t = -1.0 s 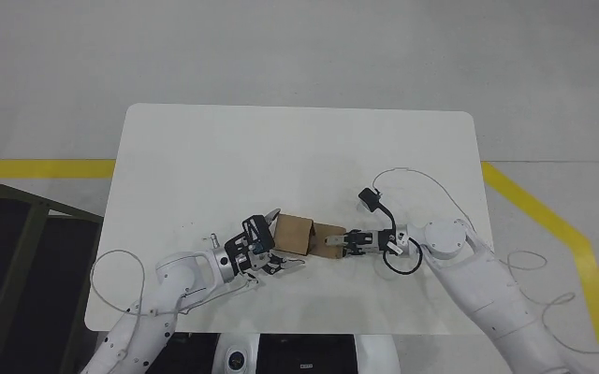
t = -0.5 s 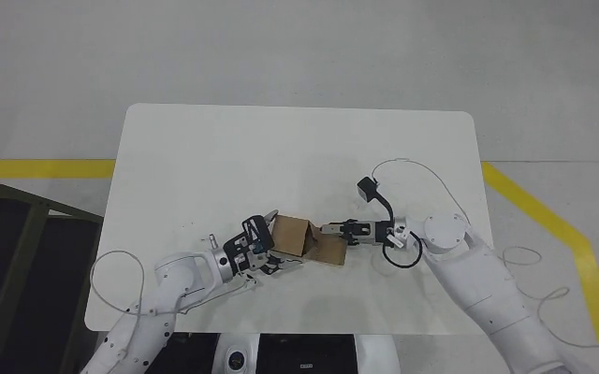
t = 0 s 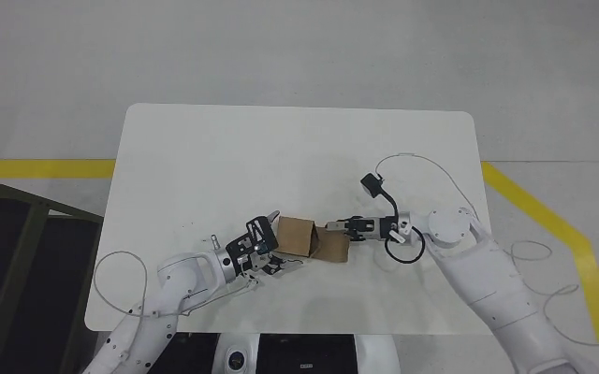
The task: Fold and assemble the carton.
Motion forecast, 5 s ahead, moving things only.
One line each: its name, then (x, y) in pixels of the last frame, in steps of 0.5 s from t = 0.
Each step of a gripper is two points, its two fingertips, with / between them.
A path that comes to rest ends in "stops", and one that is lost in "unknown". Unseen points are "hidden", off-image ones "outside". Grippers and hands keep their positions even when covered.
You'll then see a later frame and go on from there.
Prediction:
brown cardboard carton: (309, 239) (312, 238) (307, 237) (299, 238) (299, 238) stops
robot's right gripper: (326, 226)/(333, 231) (344, 239)/(353, 245) (331, 249)/(339, 253) (315, 245)/(321, 250) (313, 244)/(316, 247) (313, 247)/(315, 250) (314, 249)/(316, 251) (312, 251)/(314, 251) (312, 255)/(312, 255) (306, 250)/(307, 251) (309, 246)/(312, 248)

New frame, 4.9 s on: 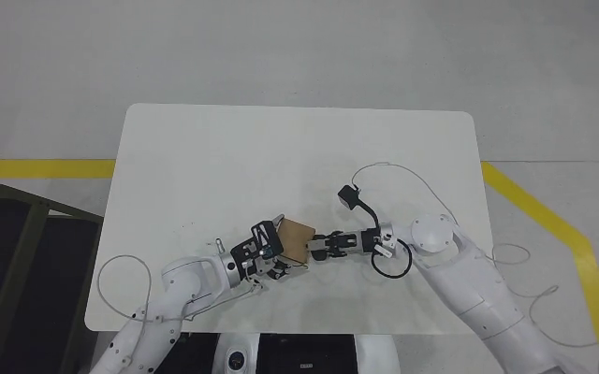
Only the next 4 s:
robot's left gripper: (280, 214)/(306, 269) (279, 215)/(305, 269) (280, 215)/(305, 269) (267, 210)/(296, 261) (230, 179)/(268, 224) (198, 158)/(240, 194) (193, 137)/(233, 179) (192, 131)/(232, 173) (192, 131)/(232, 173)
robot's right gripper: (306, 246)/(310, 248) (313, 255)/(314, 255) (307, 255)/(307, 255) (321, 241)/(321, 241) (351, 197)/(351, 197) (391, 162)/(400, 153) (417, 154)/(438, 136) stops

